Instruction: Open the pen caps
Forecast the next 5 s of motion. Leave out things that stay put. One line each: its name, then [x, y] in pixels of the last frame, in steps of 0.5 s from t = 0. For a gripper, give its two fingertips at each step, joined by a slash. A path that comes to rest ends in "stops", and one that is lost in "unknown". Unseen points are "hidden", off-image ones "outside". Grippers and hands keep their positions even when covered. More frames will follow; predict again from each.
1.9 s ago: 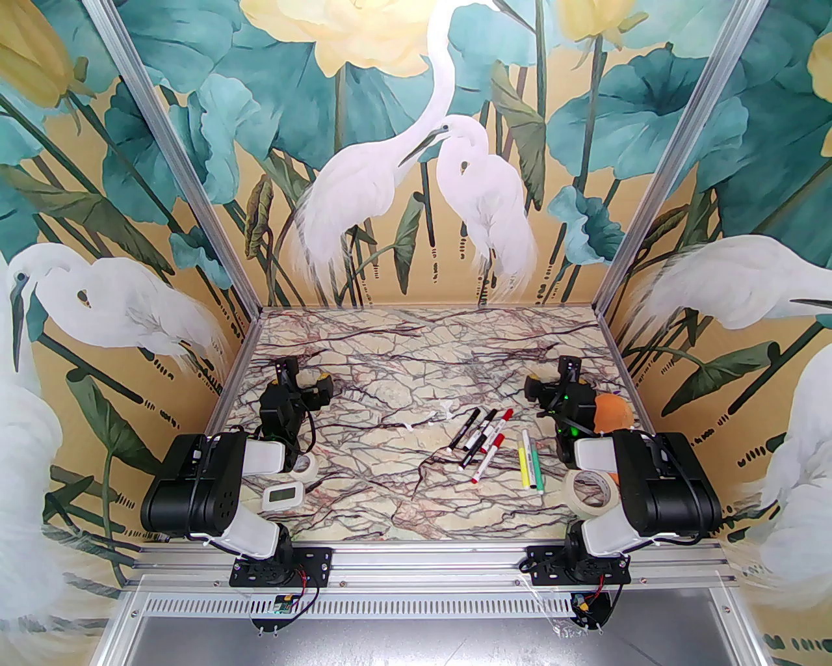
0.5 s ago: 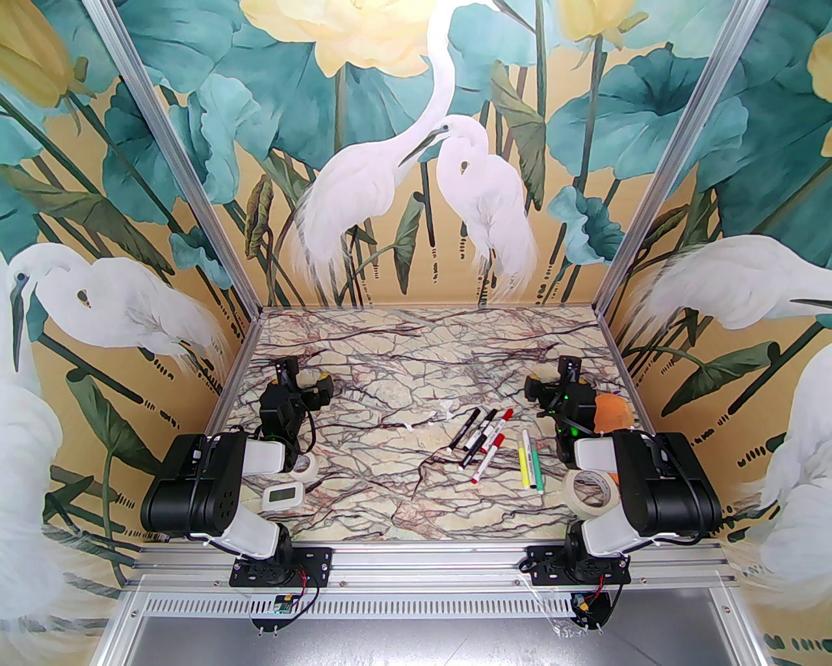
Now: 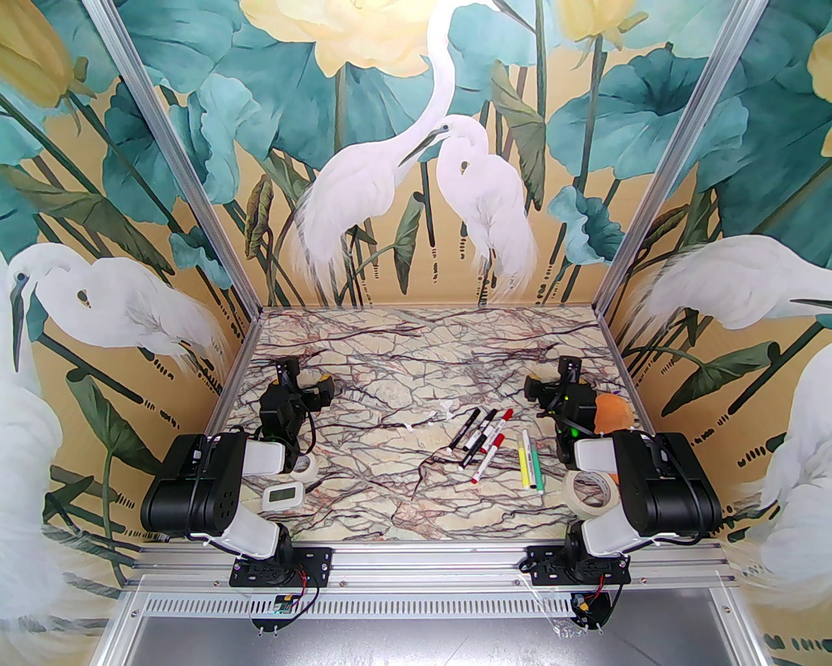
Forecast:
left gripper: [324, 375]/[324, 379] [319, 366]/[319, 370] [352, 373]/[352, 379] [410, 391]/[407, 405] [457, 408]/[463, 421] [461, 417]/[476, 425] [457, 426]/[472, 433] [457, 430]/[468, 435] [458, 431]/[463, 435] [452, 435]/[457, 439] [447, 439]/[452, 442]
right gripper: [533, 375]/[533, 379] [536, 366]/[536, 370] [535, 376]/[535, 381] [527, 402]/[527, 409] [522, 418]/[522, 424] [520, 421]/[520, 428] [519, 421]/[519, 428] [518, 422]/[518, 428] [515, 423]/[515, 430] [509, 417]/[509, 425] [504, 412]/[504, 420]

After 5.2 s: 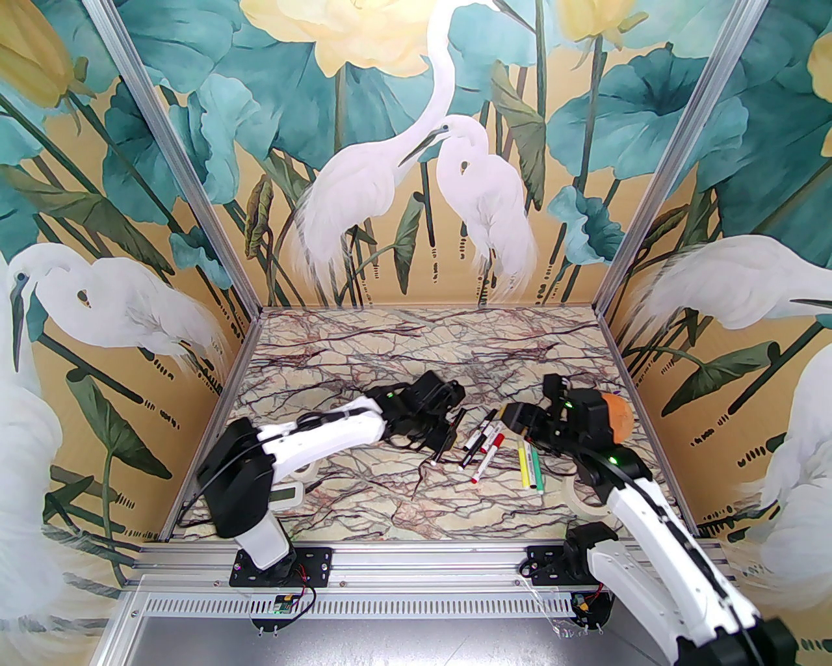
black marker's cap: [462, 414] [466, 414] [467, 413] [467, 412] [468, 411] [467, 411] [461, 411] [457, 409] [455, 407] [460, 398] [465, 389]
right gripper: [502, 410]/[502, 418] [468, 401]/[471, 409] [459, 402]/[464, 410] [459, 404]/[463, 411] [458, 407]/[462, 410] [455, 406]/[459, 409] [449, 401]/[453, 404] [446, 399]/[450, 401] [441, 397]/[445, 399] [447, 388]/[451, 391] [454, 380]/[458, 383]

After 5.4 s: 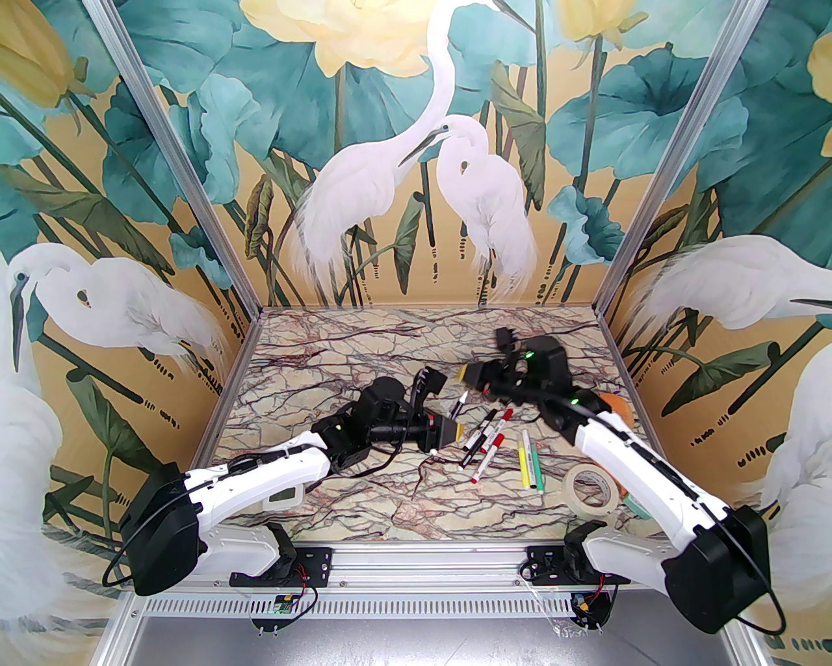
black marker: [451, 418] [424, 424] [397, 431] [377, 436] [376, 436] [386, 434] [386, 434] [386, 434] [385, 434] [380, 429] [369, 418]
black marker's cap: [469, 381] hidden hidden hidden hidden hidden [468, 408] [468, 408] [468, 408] [468, 408] hidden
left gripper: [458, 431]/[462, 433] [430, 437]/[434, 439] [401, 443]/[406, 445] [381, 447]/[386, 449] [381, 447]/[386, 449] [391, 445]/[397, 446] [391, 446]/[397, 447] [391, 446]/[396, 447] [389, 445]/[394, 446] [383, 437]/[388, 438] [368, 424]/[374, 426]
right gripper: [459, 373]/[463, 376] [455, 391]/[459, 394] [450, 409]/[455, 412] [448, 419]/[453, 421] [454, 401]/[459, 402] [460, 402]/[465, 403] [464, 407]/[469, 408] [464, 410]/[471, 410] [459, 409]/[473, 411] [454, 404]/[463, 410] [450, 410]/[455, 418]

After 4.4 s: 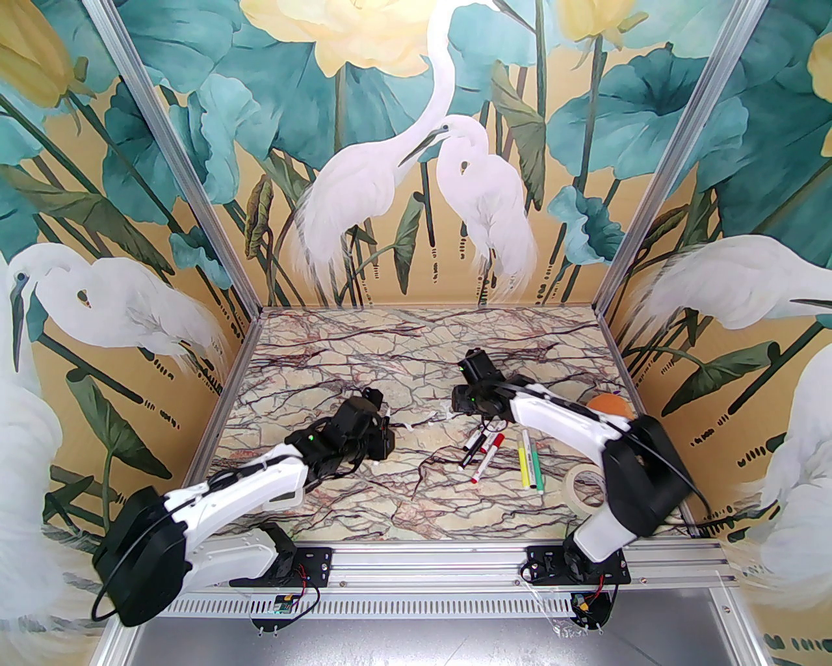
black marker: [382, 432] [369, 418] [366, 420] [365, 421] [366, 421] [367, 421] [367, 421] hidden hidden hidden hidden
left gripper: [386, 440]/[391, 441] [369, 424]/[374, 425] [365, 425]/[370, 426] [363, 425]/[369, 427] [361, 425]/[375, 427] [383, 410]/[393, 417] [427, 416]/[434, 427] [451, 426]/[460, 436] [458, 430]/[470, 438] [464, 433]/[479, 440] [468, 435]/[481, 441]
right gripper: [455, 403]/[465, 408] [449, 408]/[454, 416] [454, 418]/[459, 426] [456, 423]/[461, 431] [457, 425]/[463, 433] [466, 419]/[470, 428] [489, 429]/[493, 438] [501, 439]/[505, 448] stops

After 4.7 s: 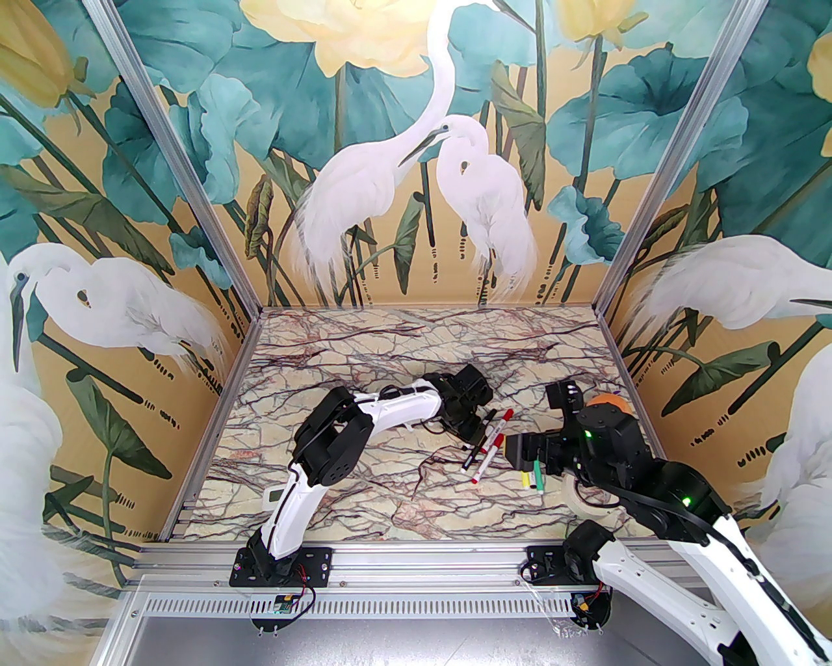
white marker with black tip: [478, 432] [478, 432] [478, 432] [474, 429] [463, 423] [457, 423] [458, 432] [460, 431] [457, 427] [454, 428] [450, 427]
white marker's black cap: [491, 415] hidden hidden hidden hidden [470, 398] [471, 406] [473, 405] [470, 402] [467, 402] [463, 399]
left gripper: [467, 434]/[482, 441] [469, 435]/[481, 440] [471, 435]/[479, 440] [467, 435]/[473, 439] [455, 433]/[460, 436] [448, 436]/[453, 438] [451, 446]/[456, 447] [455, 445]/[459, 446] [463, 439]/[466, 441] stops
right gripper: [503, 446]/[507, 455] [501, 444]/[505, 453] [499, 442]/[503, 451] [495, 434]/[499, 444] [488, 418]/[492, 427] [476, 405]/[480, 413] [458, 395]/[463, 403] [459, 395]/[464, 403] [456, 392]/[460, 397] [452, 392]/[456, 394] [447, 389]/[450, 392]

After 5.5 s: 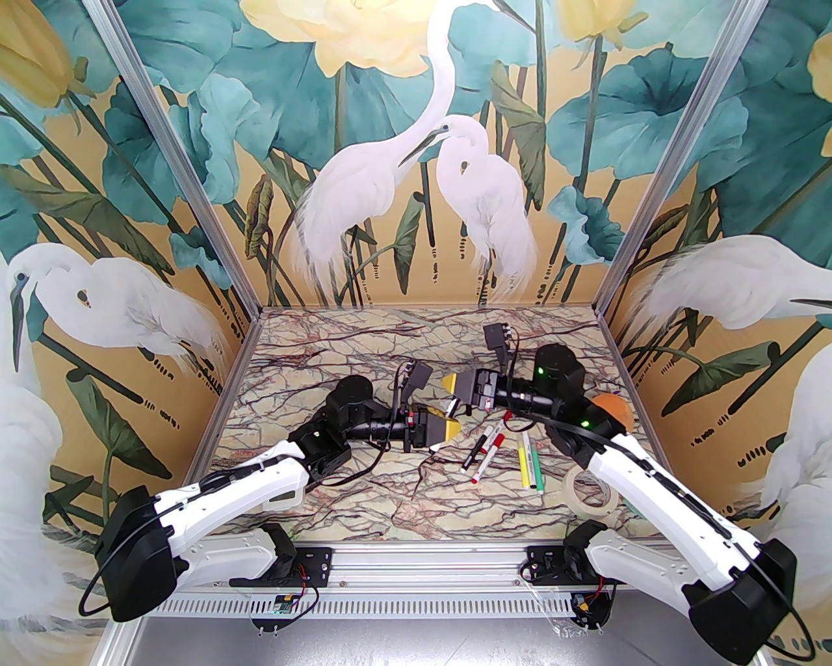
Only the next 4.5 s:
white marker with black tip: [446, 420] [430, 422] [413, 423] [401, 425] [402, 428] [405, 428] [405, 428] [403, 428] [397, 421] [393, 424]
white marker's black cap: [459, 393] hidden hidden hidden hidden [481, 407] stops
left gripper: [456, 427]/[460, 429] [439, 430]/[443, 432] [421, 433]/[425, 435] [407, 437]/[411, 438] [409, 440]/[413, 441] [411, 440]/[415, 441] [411, 440]/[415, 441] [407, 440]/[412, 441] [399, 431]/[404, 432] [391, 432]/[397, 433]
right gripper: [442, 381]/[445, 384] [455, 386]/[459, 388] [469, 390]/[473, 393] [480, 395]/[485, 397] [479, 398]/[484, 400] [477, 402]/[483, 404] [475, 403]/[487, 405] [476, 397]/[486, 401] [478, 402]/[484, 410] [480, 410]/[484, 418]

